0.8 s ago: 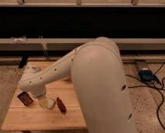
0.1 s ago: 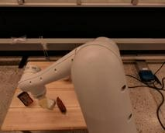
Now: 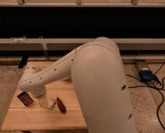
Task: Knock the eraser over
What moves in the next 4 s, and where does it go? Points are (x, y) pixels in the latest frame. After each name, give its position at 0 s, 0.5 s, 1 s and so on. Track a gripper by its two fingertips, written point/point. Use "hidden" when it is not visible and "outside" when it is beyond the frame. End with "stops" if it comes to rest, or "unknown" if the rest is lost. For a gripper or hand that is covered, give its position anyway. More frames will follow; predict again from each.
robot's right gripper: (45, 108)/(39, 91) (45, 108)/(39, 91) (45, 108)/(39, 91) (45, 108)/(39, 90) (40, 112)/(33, 95) (36, 117)/(27, 101) (32, 114)/(22, 98) (30, 111)/(20, 96) (32, 109)/(22, 94)

